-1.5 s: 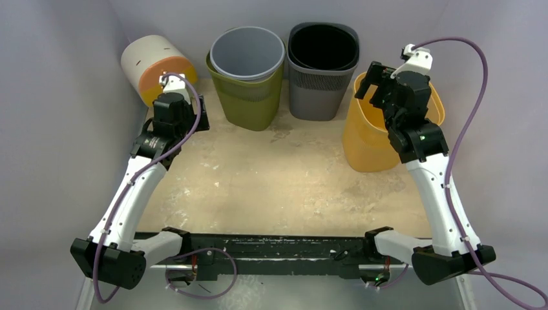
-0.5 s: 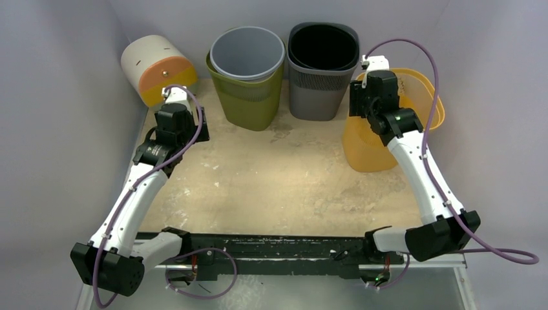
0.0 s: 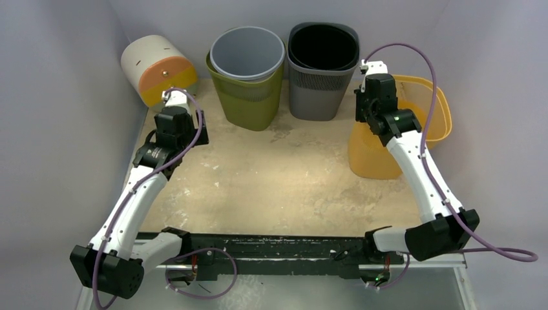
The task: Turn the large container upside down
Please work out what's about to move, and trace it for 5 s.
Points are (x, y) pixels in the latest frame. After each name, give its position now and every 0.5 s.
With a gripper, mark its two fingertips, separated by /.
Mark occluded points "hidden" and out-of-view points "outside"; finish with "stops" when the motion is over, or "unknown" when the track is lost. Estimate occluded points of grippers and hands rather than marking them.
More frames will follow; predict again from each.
yellow bin: (396, 127) (328, 139) (260, 152) (232, 158) (254, 147) (268, 143) (277, 145) (274, 142) (266, 142) (192, 142) (141, 149)
robot's left gripper: (176, 134)/(202, 131) (152, 111)/(181, 105) (139, 109)/(170, 101) (134, 107)/(165, 98) (134, 107)/(165, 99) (141, 112)/(170, 104) (145, 114)/(174, 107) (148, 113)/(177, 107) (161, 100)/(189, 95) (161, 96)/(189, 92) (160, 94)/(188, 89)
robot's right gripper: (362, 109)/(363, 109) (333, 95)/(333, 95) (277, 126)/(277, 126) (255, 147)/(255, 147) (292, 148)/(292, 148) (317, 153)/(315, 158) (314, 164)/(315, 176) (314, 132)/(322, 140) (304, 155)/(320, 161) (234, 144)/(251, 144) (188, 165)/(202, 162)

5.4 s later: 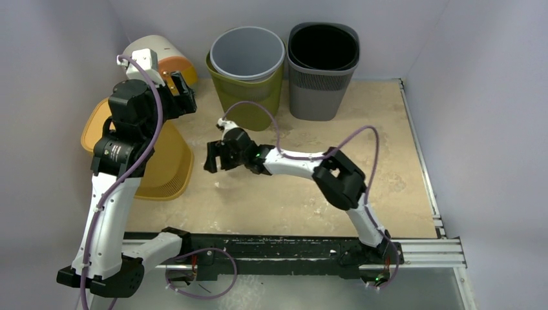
black round bin: (322, 63) (322, 63) (322, 63) (322, 63) (323, 64) (330, 65) (339, 76) stops
grey slatted bin: (320, 74) (320, 74) (320, 74) (320, 74) (321, 74) (328, 75) (337, 85) stops
robot's left gripper: (164, 94)/(192, 90) (166, 98)/(194, 94) (167, 104)/(194, 100) (169, 108)/(196, 104) (169, 109)/(196, 106) (169, 112)/(196, 108) (170, 114)/(197, 111) (170, 117)/(197, 113) (170, 121)/(197, 117) stops
robot's right gripper: (206, 166)/(222, 161) (263, 108)/(286, 106) (304, 52)/(326, 51) (293, 62)/(311, 57) (289, 63)/(305, 58) (297, 62)/(299, 61) (307, 77)/(315, 74) (307, 77)/(323, 72) (310, 63)/(327, 59) (309, 68)/(326, 65) (311, 71)/(322, 69)

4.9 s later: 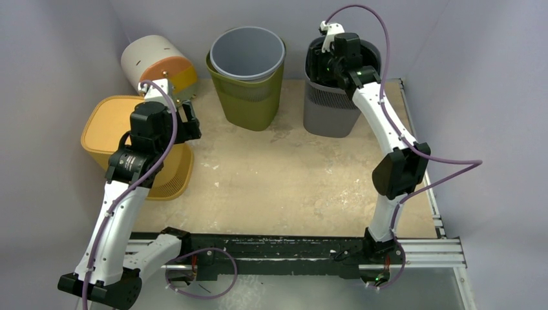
black round bin: (341, 79) (355, 67) (368, 54) (377, 39) (324, 76) (296, 139) (255, 160) (238, 177) (254, 178) stops
robot's left gripper: (170, 124)/(197, 121) (171, 125)/(197, 121) (170, 125)/(196, 122) (164, 113)/(192, 109) (155, 110)/(184, 104) (154, 115)/(181, 107) (158, 116)/(185, 108) (157, 120)/(184, 113) (156, 122)/(182, 115) (155, 125)/(182, 118) (156, 127)/(183, 121)
robot's right gripper: (310, 71)/(324, 68) (320, 67)/(321, 67) (346, 34)/(346, 34) (378, 17)/(378, 17) (349, 73)/(350, 73) (322, 128)/(322, 128) (263, 140)/(263, 140) (262, 159)/(262, 159) (292, 165)/(292, 165) (284, 164)/(286, 164) (281, 170)/(281, 170)

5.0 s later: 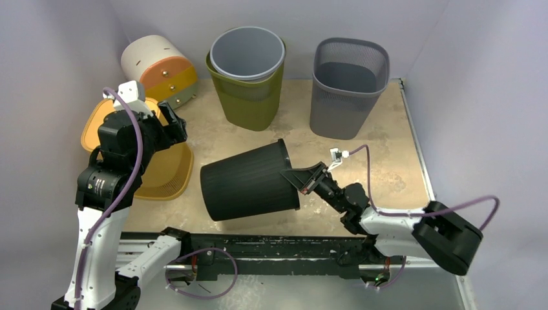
black round bin: (251, 181) (231, 173) (246, 159) (260, 150) (271, 143) (275, 140) (275, 140) (258, 140) (235, 140) (229, 140) (211, 127)
robot's left gripper: (156, 127)/(183, 121) (151, 123)/(178, 116) (149, 124)/(176, 118) (149, 127)/(176, 120) (151, 131)/(178, 124) (151, 131)/(178, 125) (158, 132)/(184, 126) (161, 119)/(187, 114) stops
robot's right gripper: (281, 170)/(281, 170) (254, 157)/(254, 157) (286, 148)/(286, 148) (305, 161)/(305, 164) (303, 168)/(305, 172) (301, 158)/(307, 164) (309, 133)/(327, 140) (274, 141)/(292, 146) (262, 128)/(280, 133) (263, 167)/(286, 164) (240, 162)/(262, 158)

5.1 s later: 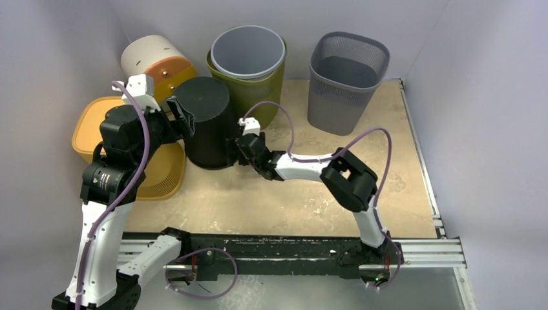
black round bin: (205, 122) (198, 111) stops
grey slatted bin: (345, 82) (345, 82) (345, 82) (345, 82) (348, 82) (362, 87) (336, 111) (272, 147) (240, 166) (238, 170) (257, 160)
robot's left gripper: (166, 118)/(192, 114) (171, 123)/(196, 120) (172, 126)/(198, 124) (172, 130)/(197, 128) (174, 131)/(199, 128) (178, 139)/(202, 135) (171, 133)/(196, 130) (162, 129)/(188, 125) (160, 124)/(187, 120) (159, 127)/(185, 123) (155, 128)/(183, 124)
robot's right gripper: (229, 154)/(251, 149) (229, 130)/(251, 129) (242, 136)/(266, 132) (309, 81)/(338, 81) (308, 75)/(333, 69) (326, 77)/(327, 76) (321, 87)/(322, 87) (298, 123)/(299, 123) (261, 146)/(261, 146) (288, 136)/(288, 136) (302, 132)/(302, 132)

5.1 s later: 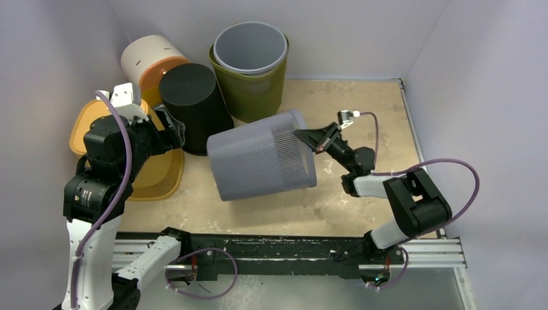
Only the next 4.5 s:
grey slatted bin: (263, 157) (229, 178) (245, 158) (262, 144) (274, 151) (285, 154) (293, 153) (295, 152) (267, 155) (224, 166)
robot's left gripper: (156, 128)/(183, 124) (153, 129)/(181, 124) (153, 130)/(180, 125) (154, 132)/(181, 126) (158, 135)/(185, 130) (162, 137)/(189, 132) (166, 135)/(191, 131) (172, 130)/(197, 126) (172, 100)/(198, 96) (175, 97)/(200, 95)
robot's right gripper: (294, 131)/(294, 131) (259, 140)/(259, 140) (295, 126)/(295, 126) (309, 135)/(308, 138) (314, 146)/(313, 154) (321, 147)/(320, 157) (334, 130)/(336, 139) (349, 137)/(362, 146) (306, 158)/(321, 163) (242, 152)/(257, 154)

